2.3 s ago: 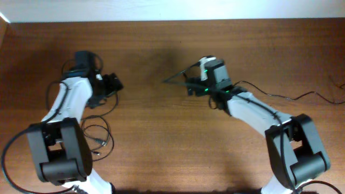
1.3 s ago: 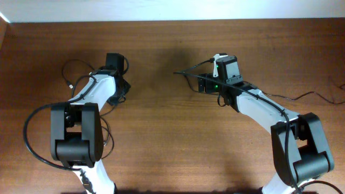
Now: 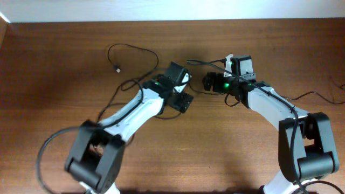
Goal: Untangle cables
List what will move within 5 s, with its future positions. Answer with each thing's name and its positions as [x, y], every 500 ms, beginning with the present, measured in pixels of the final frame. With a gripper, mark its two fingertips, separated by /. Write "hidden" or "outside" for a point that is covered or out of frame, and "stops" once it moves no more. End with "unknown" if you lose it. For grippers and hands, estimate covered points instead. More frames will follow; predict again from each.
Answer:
thin black USB cable: [125, 97] [124, 97] [123, 97] [123, 98] [124, 98] [128, 99] [133, 99] [138, 99] stops
thick black cable with strap: [136, 112] [135, 113] [134, 114] [133, 115] [134, 110] [141, 101] [148, 95] [155, 92] [157, 91] [157, 90] [157, 88]
robot's left gripper: [165, 91]/[186, 103] [122, 87]/[148, 88] [92, 94]/[117, 85] [92, 95]/[117, 86] [93, 98]/[117, 88] [111, 98]/[133, 88] [118, 118]/[140, 106] [118, 113]/[140, 102] [135, 99]/[156, 101] [139, 100]/[148, 104] [121, 96]/[137, 100]
robot's right gripper: [203, 80]/[224, 82] [174, 96]/[193, 96] [174, 106]/[190, 105] [180, 102]/[182, 102] [180, 97]/[181, 97] [191, 65]/[191, 65] [199, 36]/[199, 36] [201, 33]/[201, 33] [200, 36]/[200, 36] stops

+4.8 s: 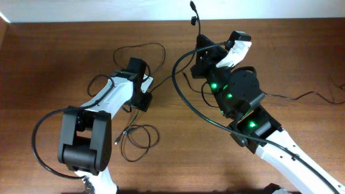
thin black USB cable: [140, 99] [139, 95] [138, 93] [137, 92] [137, 92] [137, 92] [137, 92] [137, 92] [137, 92] [137, 94] [151, 92]
thick black cable with strap: [157, 90] [156, 85] [152, 91] [150, 94] [150, 94] [150, 94] [150, 94] [150, 94] [152, 92] [154, 86] [185, 82]
robot's left gripper: [133, 102]/[146, 107] [126, 95]/[139, 98] [106, 88]/[120, 88] [91, 95]/[106, 91] [89, 97]/[112, 91] stops
robot's right gripper: [200, 37]/[200, 37] [199, 40]/[199, 40] [199, 41]/[199, 41] [199, 54]/[200, 54] [177, 70]/[193, 69] [201, 65]/[217, 66] [195, 75]/[210, 73] [193, 76]/[202, 75] [198, 75]/[198, 75] [178, 56]/[178, 56] [234, 29]/[234, 29]

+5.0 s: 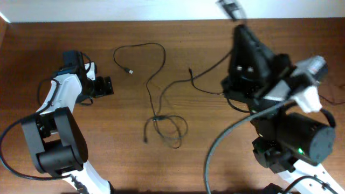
thin black USB cable: [152, 92] [161, 92] [161, 92] [161, 91] [161, 84] [154, 75] [141, 69] [136, 66] stops
thick black cable with strap: [188, 82] [206, 77] [209, 75] [212, 73] [212, 66] [204, 59] [185, 56] [182, 54] [186, 53] [194, 54] [193, 59]
robot's left gripper: [90, 96]/[113, 90] [139, 93]/[152, 100] [167, 91]/[171, 107] [189, 96]/[189, 117] [171, 79]/[184, 97] [131, 75]/[154, 81] [84, 85]/[109, 83] [74, 86]/[99, 82] [101, 84]/[122, 83] [109, 72]/[130, 79] [126, 70]/[146, 79]
robot's right gripper: [242, 29]/[242, 29] [251, 14]/[251, 14] [278, 1]/[278, 1] outside outside outside outside outside outside outside outside

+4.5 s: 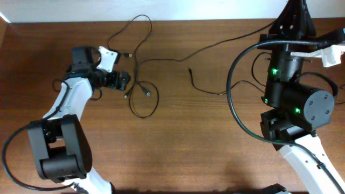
thick black cable with strap: [194, 54] [193, 59] [192, 61] [192, 63] [192, 64] [192, 65] [193, 63] [194, 59] [194, 59] [192, 57] [189, 55]
robot's left gripper: [109, 72]/[130, 79] [126, 70]/[146, 79] [133, 63]/[152, 75] [144, 62]/[154, 71] [144, 69]/[144, 69] [131, 56]/[141, 63] [154, 55]/[167, 77] [165, 58]/[176, 78] [149, 49]/[165, 65] [137, 53]/[143, 57] [131, 50]/[131, 50]
robot's right gripper: outside outside outside outside [270, 1]/[270, 1] [274, 2]/[275, 2] outside outside [268, 1]/[268, 1] [261, 1]/[261, 1] outside

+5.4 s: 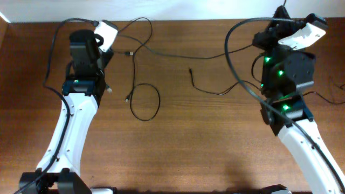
thick black cable with strap: [186, 56] [223, 67] [247, 94] [254, 118] [253, 122] [260, 122] stops
robot's left gripper: [94, 38]/[94, 38] [152, 48]/[152, 48] [189, 74]/[189, 74] [201, 106]/[201, 106] [200, 114]/[200, 114] [199, 111]/[201, 118] [198, 106]/[202, 123] [169, 75]/[183, 94] [100, 70]/[123, 74] [70, 77]/[94, 74] [70, 78]/[94, 74]
robot's right gripper: [281, 9]/[281, 9] [334, 24]/[334, 24] outside outside outside outside outside outside [224, 58]/[249, 55] [166, 105]/[184, 90] [150, 107]/[165, 92]

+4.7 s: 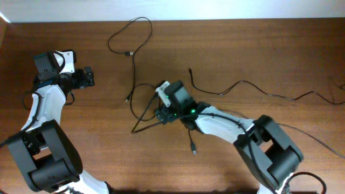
thin black USB cable: [136, 68] [136, 68] [137, 67] [140, 67] [140, 68] [140, 73] [128, 96] [130, 93] [132, 91] [138, 78] [138, 74]
robot's right gripper: [156, 111]/[173, 95] [152, 106]/[164, 95] [164, 96]/[164, 96] [165, 86]/[174, 80] [161, 107]/[172, 99] [167, 104]/[167, 104] [141, 134]/[143, 132] [137, 141]/[150, 120] [140, 132]/[140, 132] [175, 95]/[175, 95] [154, 97]/[168, 85]

